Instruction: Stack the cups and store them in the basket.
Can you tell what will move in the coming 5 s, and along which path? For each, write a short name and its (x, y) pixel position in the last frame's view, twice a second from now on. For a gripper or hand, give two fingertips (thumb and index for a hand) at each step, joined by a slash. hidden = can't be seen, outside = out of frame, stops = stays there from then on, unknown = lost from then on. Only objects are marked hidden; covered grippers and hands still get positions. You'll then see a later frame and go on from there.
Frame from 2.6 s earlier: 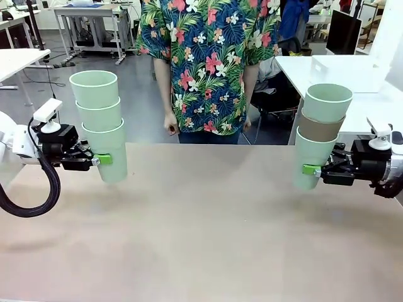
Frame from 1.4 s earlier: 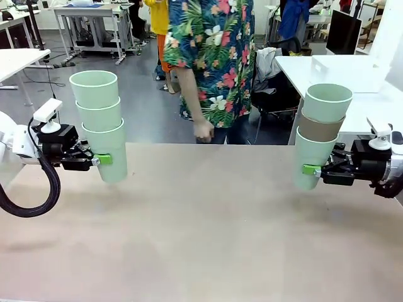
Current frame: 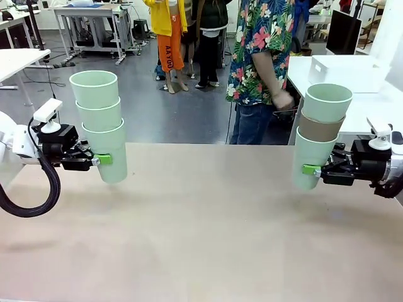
white plastic basket: (348, 73) (348, 73) (348, 73) (338, 65) (334, 51) (328, 52) (328, 51) (323, 54) (292, 74) (246, 92) (223, 112)
hand on the left: (293, 103)/(289, 108) (382, 45)/(380, 53) (369, 65)/(389, 67) (375, 58)/(371, 65) (349, 46)/(347, 53) (342, 48)/(340, 54) (338, 44)/(336, 51) (325, 44)/(324, 52) (267, 59)/(268, 67) (196, 72)/(195, 81) (168, 87)/(164, 96)
hand on the right: outside (317, 57)/(317, 67) (317, 59)/(319, 67) outside (317, 29)/(323, 29) (311, 31)/(317, 31) (314, 29)/(321, 30) (317, 31)/(324, 32) (313, 47)/(320, 48) (289, 67)/(296, 70) (276, 89)/(282, 95)

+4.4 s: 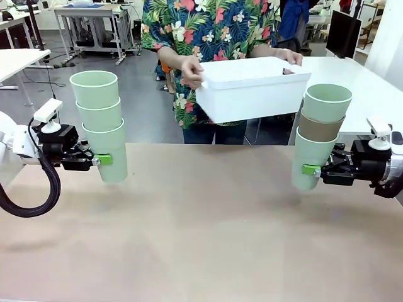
light green cup: (108, 151) (108, 151) (108, 151) (108, 151) (108, 151) (108, 151) (108, 151) (108, 151) (107, 148) (103, 127) (132, 114)
light green cup: (102, 125) (102, 125) (102, 125) (102, 125) (102, 125) (102, 125) (102, 125) (102, 125) (102, 122) (100, 99) (138, 86)
light green cup: (98, 103) (98, 103) (98, 103) (98, 103) (98, 103) (98, 103) (98, 103) (98, 103) (97, 99) (96, 71) (143, 57)
white plastic basket: (252, 89) (225, 106) (215, 136) (205, 165) (209, 162) stops
hand on the left: (203, 70)/(201, 79) (171, 82)/(167, 90) (157, 108)/(151, 118) (143, 135)/(136, 146) (146, 129)/(139, 142) (145, 130)/(139, 142) (145, 137)/(139, 148) (144, 147)/(139, 156) (144, 152)/(139, 160) stops
hand on the right: (292, 62)/(300, 65) (277, 84)/(283, 89) (273, 109)/(279, 118) (269, 133)/(276, 147) (273, 130)/(280, 144) (274, 132)/(281, 145) (274, 129)/(280, 142) (272, 121)/(279, 135) stops
robot's left gripper: (113, 160)/(124, 142) (113, 160)/(124, 142) (113, 160)/(124, 142) (113, 160)/(124, 142) (113, 160)/(124, 142) (113, 160)/(124, 142) (113, 160)/(124, 142) (113, 160)/(124, 142) (113, 160)/(124, 142) (105, 133)/(118, 118) (136, 115)/(145, 102)

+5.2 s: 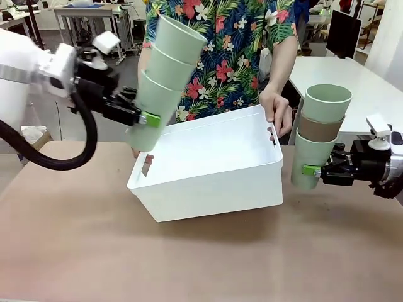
light green cup: (152, 113) (172, 131) (179, 147) (180, 162) (181, 177) (183, 177) (174, 182) (172, 188) (171, 191) (170, 184) (171, 176)
light green cup: (164, 87) (190, 110) (199, 132) (202, 150) (205, 169) (207, 168) (199, 176) (196, 182) (194, 185) (193, 181) (194, 176)
light green cup: (174, 58) (207, 89) (220, 117) (225, 139) (230, 160) (232, 159) (224, 169) (220, 176) stops
white plastic basket: (210, 165) (210, 165) (210, 164) (211, 163) (211, 161) (212, 162) (213, 165) (211, 164) (210, 163) (208, 159) (207, 156)
hand on the left: (143, 150)/(138, 159) (143, 151)/(138, 159) (144, 151)/(139, 158) (144, 150)/(139, 157) (144, 149)/(139, 157) (145, 148)/(140, 157) (147, 152)/(141, 159) (145, 151)/(139, 158) (143, 149)/(138, 157) (140, 138)/(134, 146) (138, 124)/(132, 133)
robot's left gripper: (158, 121)/(163, 108) (185, 144)/(186, 130) (190, 159)/(190, 146) (195, 178)/(195, 164) (200, 189)/(198, 175) (202, 186)/(200, 171) (203, 181)/(200, 164) (182, 153)/(185, 137) (105, 120)/(120, 102) (43, 119)/(63, 98) (44, 120)/(65, 99)

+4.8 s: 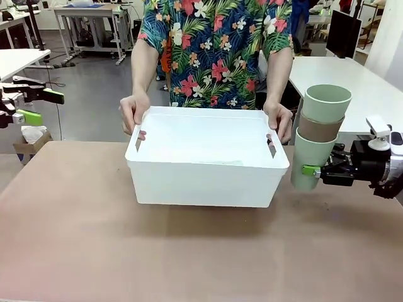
light green cup: (171, 175) (171, 177) (172, 179) (171, 175) (189, 177) (196, 179) (198, 180) (203, 180) (208, 180) stops
light green cup: (194, 176) (195, 177) (195, 179) (195, 177) (210, 183) (217, 186) (219, 187) (224, 186) (229, 187) stops
light green cup: (217, 176) (218, 177) (218, 178) (218, 179) (231, 189) (237, 193) (240, 194) (245, 193) (250, 193) stops
light green cup: (312, 159) (312, 159) (312, 159) (312, 159) (312, 159) (312, 159) (312, 152) (304, 123) (279, 111) (247, 118) (239, 135)
brown cup: (319, 135) (319, 135) (319, 135) (319, 135) (319, 135) (319, 135) (319, 128) (305, 95) (272, 85) (230, 99) (220, 121)
light green cup: (324, 113) (324, 113) (324, 113) (324, 113) (324, 113) (324, 113) (325, 105) (306, 67) (265, 58) (215, 81) (203, 108)
white plastic basket: (207, 155) (207, 156) (207, 157) (205, 157) (199, 155) (200, 155) (202, 156) (207, 156) (212, 157) stops
hand on the left: (138, 123)/(132, 132) (138, 125)/(132, 134) (138, 127)/(132, 136) (138, 120)/(133, 129) (143, 103)/(136, 114) (147, 100)/(140, 111) (148, 101)/(142, 112) (152, 103)/(145, 114) (155, 106)/(149, 117) (158, 109)/(152, 120) (154, 109)/(149, 120)
hand on the right: (273, 127)/(281, 138) (273, 127)/(281, 139) (273, 128)/(281, 139) (273, 134)/(280, 145) (268, 147)/(273, 158) (269, 150)/(274, 162) (271, 151)/(276, 162) (276, 150)/(281, 161) (281, 149)/(286, 160) (285, 148)/(290, 160) (281, 148)/(286, 160)
robot's right gripper: (300, 153)/(301, 169) (300, 153)/(301, 169) (300, 153)/(301, 169) (300, 153)/(301, 169) (300, 153)/(301, 169) (300, 153)/(301, 169) (300, 150)/(301, 165) (300, 111)/(298, 126) (269, 105)/(262, 121) (245, 116)/(236, 134) (237, 132)/(228, 151)

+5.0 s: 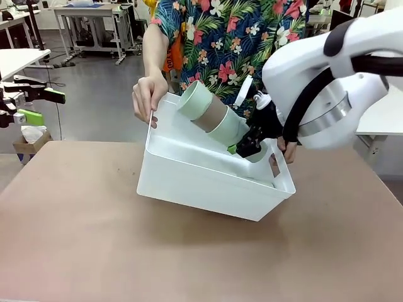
light green cup: (209, 181) (210, 181) (210, 182) (211, 184) (212, 186) (210, 185) (213, 180) (216, 175) (218, 171) (218, 168) (216, 160)
light green cup: (230, 187) (232, 186) (232, 187) (232, 189) (233, 191) (232, 190) (234, 183) (237, 177) (240, 171) (240, 168) (237, 161)
light green cup: (252, 193) (253, 192) (253, 193) (253, 194) (255, 196) (253, 195) (256, 186) (259, 178) (261, 171) (261, 169) (258, 162)
light green cup: (239, 135) (239, 144) (240, 151) (242, 157) (242, 161) (240, 169) (244, 163) (248, 157) (251, 152) (251, 150) (248, 145)
brown cup: (220, 121) (219, 133) (220, 141) (221, 148) (221, 153) (221, 165) (222, 160) (223, 155) (224, 151) (224, 148) (222, 142)
light green cup: (203, 108) (201, 122) (202, 131) (203, 140) (203, 145) (199, 160) (201, 157) (203, 153) (205, 150) (205, 148) (203, 142)
white plastic basket: (213, 158) (215, 158) (215, 159) (216, 160) (217, 162) (214, 162) (215, 158) (216, 153) (217, 149) (218, 147) (215, 141)
hand on the left: (154, 109)/(149, 120) (156, 111)/(150, 121) (156, 112)/(151, 123) (157, 114)/(151, 125) (157, 117)/(152, 127) (154, 120)/(149, 129) (150, 120)/(145, 129) (147, 120)/(142, 129) (145, 119)/(140, 128) (147, 115)/(141, 124) (147, 109)/(141, 118)
hand on the right: (281, 148)/(286, 160) (282, 149)/(287, 161) (282, 151)/(287, 162) (282, 152)/(287, 164) (283, 153)/(288, 165) (281, 149)/(285, 160) (283, 138)/(287, 150) (285, 127)/(290, 139) (287, 118)/(292, 131) (287, 117)/(292, 130) (284, 112)/(289, 124)
robot's right gripper: (237, 132)/(228, 151) (237, 139)/(229, 160) (240, 147)/(233, 168) (240, 151)/(233, 172) (241, 152)/(234, 174) (243, 140)/(236, 164) (271, 103)/(262, 124) (342, 84)/(340, 102) (387, 90)/(395, 108) stops

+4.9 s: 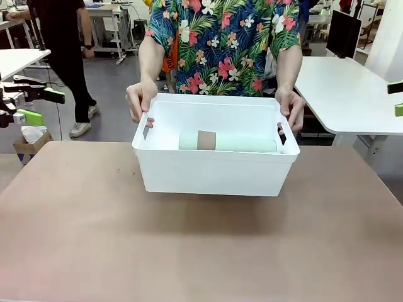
light green cup: (216, 164) (214, 148) (212, 133) (213, 119) (226, 114) (247, 103) (279, 89) (303, 77) (320, 68) (334, 72) (348, 81)
light green cup: (237, 164) (234, 149) (230, 133) (229, 119) (240, 113) (259, 101) (286, 85) (306, 74) (320, 65) (332, 69) (346, 77)
light green cup: (259, 165) (253, 149) (247, 134) (244, 120) (254, 112) (271, 98) (294, 82) (310, 70) (320, 62) (329, 66) (344, 74)
light green cup: (249, 147) (245, 134) (240, 121) (238, 109) (247, 102) (264, 90) (285, 77) (301, 67) (313, 59) (324, 64) (338, 72)
brown cup: (222, 145) (220, 132) (219, 120) (219, 108) (227, 101) (249, 93) (276, 81) (296, 71) (313, 63) (326, 68) (339, 76)
light green cup: (203, 144) (203, 131) (203, 119) (205, 108) (214, 102) (237, 95) (269, 84) (293, 74) (313, 66) (329, 71) (341, 79)
white plastic basket: (215, 143) (214, 131) (212, 118) (213, 107) (226, 101) (248, 91) (279, 78) (303, 67) (320, 59) (334, 64) (348, 72)
hand on the left: (145, 111)/(140, 120) (151, 100)/(146, 109) (157, 89)/(152, 97) (164, 79)/(160, 88) (176, 77)/(174, 87) (207, 75)/(208, 83) (256, 68)/(255, 74) (295, 60)/(292, 65) (326, 52)/(322, 57) (347, 58)/(343, 62) (365, 68)/(361, 72)
hand on the right: (285, 114)/(291, 126) (278, 104)/(283, 115) (270, 93)/(275, 103) (265, 83)/(269, 92) (268, 75)/(274, 81) (277, 63)/(284, 66) (293, 50)/(301, 52) (300, 41)/(309, 43) (302, 35)/(310, 36) (314, 42)/(322, 43) (327, 48)/(335, 50)

